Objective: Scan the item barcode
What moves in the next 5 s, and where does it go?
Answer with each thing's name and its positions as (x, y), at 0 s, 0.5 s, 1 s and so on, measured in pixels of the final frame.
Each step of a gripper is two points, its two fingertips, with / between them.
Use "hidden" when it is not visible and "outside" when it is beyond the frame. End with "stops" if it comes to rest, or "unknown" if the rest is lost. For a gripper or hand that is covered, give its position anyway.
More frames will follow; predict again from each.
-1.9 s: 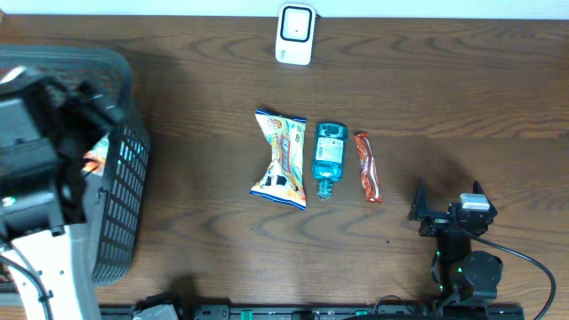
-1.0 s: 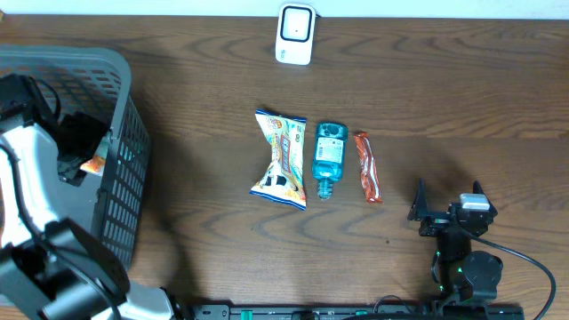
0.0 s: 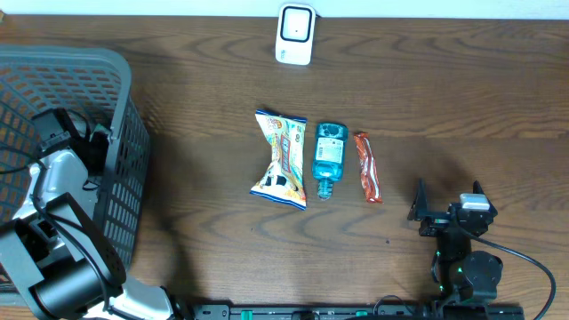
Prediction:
light teal wipes packet: (96, 140) (90, 138) (137, 105) (194, 84) (295, 112) (374, 137) (370, 147) (369, 150) (365, 153) (360, 152) (360, 157)
red wrapped snack bar: (368, 167) (368, 167) (368, 167) (368, 167) (368, 167) (368, 167) (368, 167) (368, 167) (365, 166) (355, 163) (345, 166)
robot's left gripper: (122, 164)/(127, 150) (106, 152)/(107, 150) (68, 114)/(70, 112) (235, 100)/(237, 100) (360, 119)/(362, 119) (380, 153)/(382, 153) (375, 161)/(377, 161) (373, 165)/(374, 165) (368, 168)/(370, 167) (353, 165)/(384, 161) (335, 159)/(365, 157)

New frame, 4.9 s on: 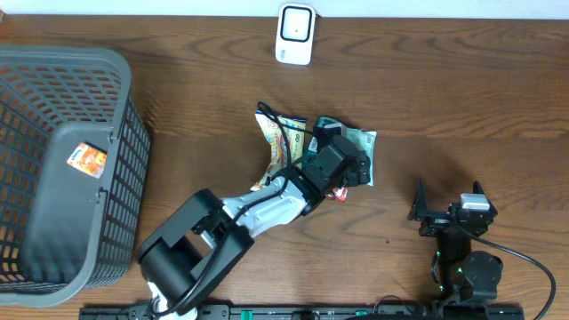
light teal wipes packet: (357, 156) (371, 160) stops
small orange tissue pack: (88, 160) (88, 160) (88, 160) (88, 160) (88, 160) (88, 160) (88, 159) (89, 159) (81, 152) (86, 115) (190, 109)
robot's left gripper: (335, 163)/(368, 159) (340, 144)/(354, 144) (168, 93)/(177, 89) (22, 185)/(36, 153) (55, 198)/(66, 164) (76, 183)/(87, 158) (85, 181)/(94, 163) (93, 164)/(94, 162) (76, 156)/(77, 155) (66, 133)/(67, 131) (200, 112)/(202, 112)

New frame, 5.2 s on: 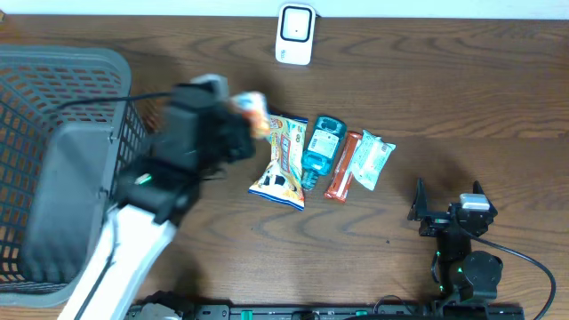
small orange tissue pack: (249, 116) hidden hidden hidden (331, 205) stops
robot's left gripper: (252, 127)/(254, 127) (319, 184)/(321, 185) (327, 196)/(329, 197) (328, 201)/(329, 201) (313, 198)/(343, 205) (283, 127)/(331, 137) (168, 41)/(233, 40) outside (5, 46)/(103, 33) outside/(62, 130) outside/(77, 227)
robot's right gripper: (422, 180)/(472, 182) (422, 180)/(472, 182) (422, 180)/(472, 182) (422, 180)/(472, 182) (422, 180)/(472, 182) (422, 180)/(472, 182) (422, 180)/(472, 182) (424, 180)/(474, 182) (423, 181)/(474, 182) (398, 185)/(433, 182) (373, 204)/(402, 189)

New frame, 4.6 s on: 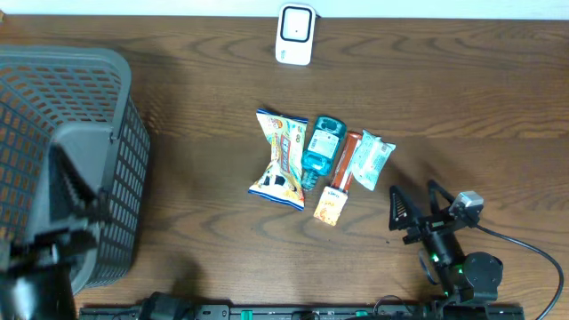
small orange tissue pack: (331, 205) (331, 205) (331, 205) (331, 205) (331, 205) (331, 206) (328, 204) (317, 183) (322, 170) (317, 177) (316, 187)
robot's left gripper: outside/(53, 148) (4, 245)/(88, 239) (14, 281)/(98, 288) outside/(18, 304) outside/(70, 263) (24, 276)/(88, 259) (74, 244)/(138, 238) (146, 219)/(202, 234) (165, 189)/(215, 204) (179, 183)/(222, 194) (178, 184)/(221, 194)
robot's right gripper: (394, 188)/(427, 182) (371, 206)/(399, 191) (364, 197)/(397, 184) (336, 187)/(368, 163) (330, 191)/(349, 171) (319, 207)/(326, 193) (324, 199)/(324, 199) (317, 170)/(317, 170) (322, 159)/(322, 159) (318, 170)/(318, 170) (322, 184)/(322, 184)

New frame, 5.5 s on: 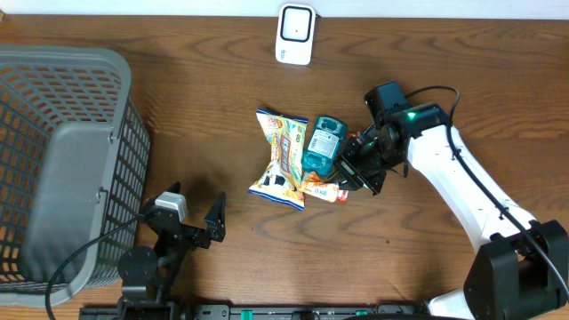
small orange tissue pack: (320, 188) (322, 191) (324, 196) (321, 153) (317, 81) (306, 39) (297, 23) hidden hidden hidden hidden
robot's right gripper: (327, 185)/(327, 185) (329, 189)/(329, 189) (331, 194)/(331, 194) (332, 128)/(332, 128) (334, 62)/(334, 62) (316, 28)/(316, 28) (305, 4)/(305, 4) (301, 11)/(301, 11) outside outside outside

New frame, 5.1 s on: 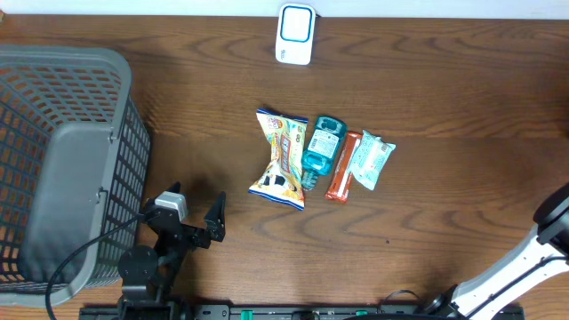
light teal wipes packet: (371, 160) (371, 160) (371, 160) (371, 160) (375, 168) (378, 174) (379, 177) (379, 173) (377, 170) stops
robot's right gripper: outside (545, 69)/outside (383, 93)/(412, 111) (344, 150)/(360, 154) (351, 170)/(363, 172) (364, 185)/(377, 185) (383, 190)/(384, 190) (403, 161)/(408, 163) (373, 147)/(381, 148) (351, 140)/(379, 141) (363, 166)/(382, 187)

